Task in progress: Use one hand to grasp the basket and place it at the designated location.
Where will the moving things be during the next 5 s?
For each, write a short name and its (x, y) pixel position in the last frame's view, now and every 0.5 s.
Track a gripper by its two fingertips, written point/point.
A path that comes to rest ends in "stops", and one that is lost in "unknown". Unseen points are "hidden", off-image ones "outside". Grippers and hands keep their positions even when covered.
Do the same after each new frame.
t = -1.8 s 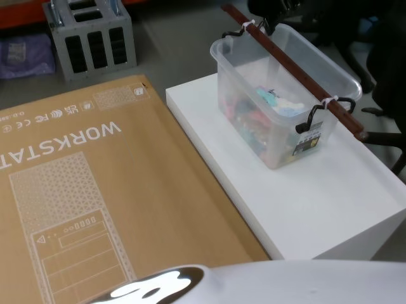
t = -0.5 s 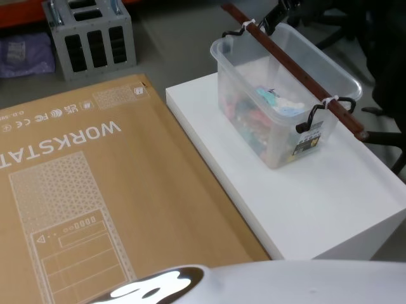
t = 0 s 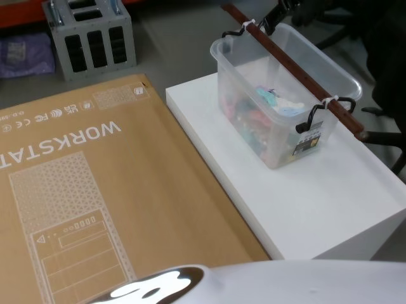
clear plastic basket with brown handle: (282, 93) (282, 93) (282, 93) (282, 93) (282, 92) (282, 91) (282, 91) (264, 74) (246, 57) (222, 47) (171, 68)
black two-finger gripper: (269, 33)/(304, 22) (265, 39)/(301, 28) (263, 55)/(299, 44) (263, 70)/(298, 58) (267, 69)/(294, 60) (271, 65)/(290, 58) (275, 61)/(286, 56) (259, 40)/(269, 36) (242, 19)/(252, 16) (219, 7)/(229, 4) (171, 32)/(179, 25)

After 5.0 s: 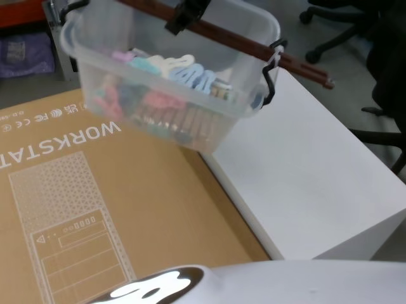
clear plastic basket with brown handle: (171, 68) (136, 103) (129, 152) (130, 177) (132, 203) (131, 208) (130, 211) (129, 212) (126, 212) stops
black two-finger gripper: (171, 32)/(179, 25) (141, 82)/(145, 74) (130, 134)/(130, 124) (133, 165)/(131, 154) (136, 195)/(133, 184) (134, 204)/(130, 192) (133, 207)/(130, 196) (134, 210)/(126, 186) (133, 206)/(119, 165) (128, 185)/(111, 136) (127, 173)/(109, 123)

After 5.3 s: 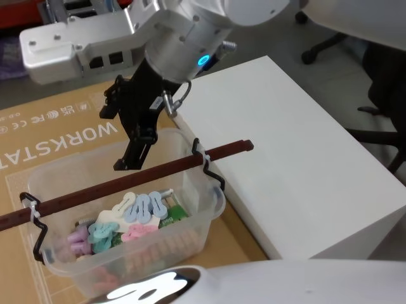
clear plastic basket with brown handle: (126, 212) (126, 212) (126, 212) (126, 212) (126, 212) (128, 209) (128, 202) (137, 161) (148, 112) (159, 62) (210, 40)
black two-finger gripper: (127, 168)/(109, 117) (128, 195)/(108, 145) (131, 203)/(113, 155) (134, 212)/(117, 165) (131, 208)/(118, 173) (131, 200)/(126, 183) (131, 191)/(128, 179) (139, 144)/(140, 133) (150, 87)/(155, 78) (160, 30)/(169, 23) (222, 9)/(231, 7)

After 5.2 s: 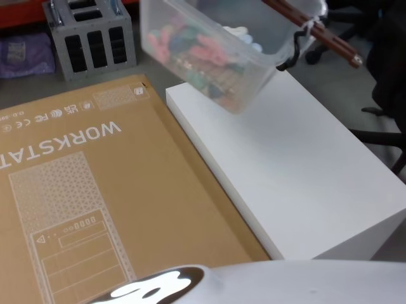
clear plastic basket with brown handle: (231, 31) (258, 39) (285, 46) (285, 62) (286, 77) (281, 82) (278, 88) (278, 92) stops
black two-finger gripper: (247, 0)/(256, 0) (264, 9)/(274, 6) (281, 18)/(292, 12) (280, 34)/(291, 29) (280, 49)/(291, 44) (275, 57)/(286, 52) (272, 65)/(282, 59) (272, 70)/(282, 64) (272, 72)/(282, 66) (268, 73)/(285, 64) (262, 65)/(293, 53)

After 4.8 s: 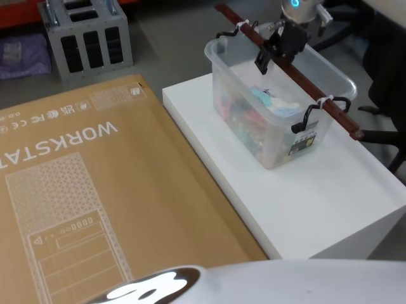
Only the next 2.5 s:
black two-finger gripper: (263, 73)/(291, 60) (261, 54)/(296, 43) (266, 37)/(302, 27) (269, 32)/(304, 22) (272, 33)/(308, 23) (272, 33)/(308, 23)

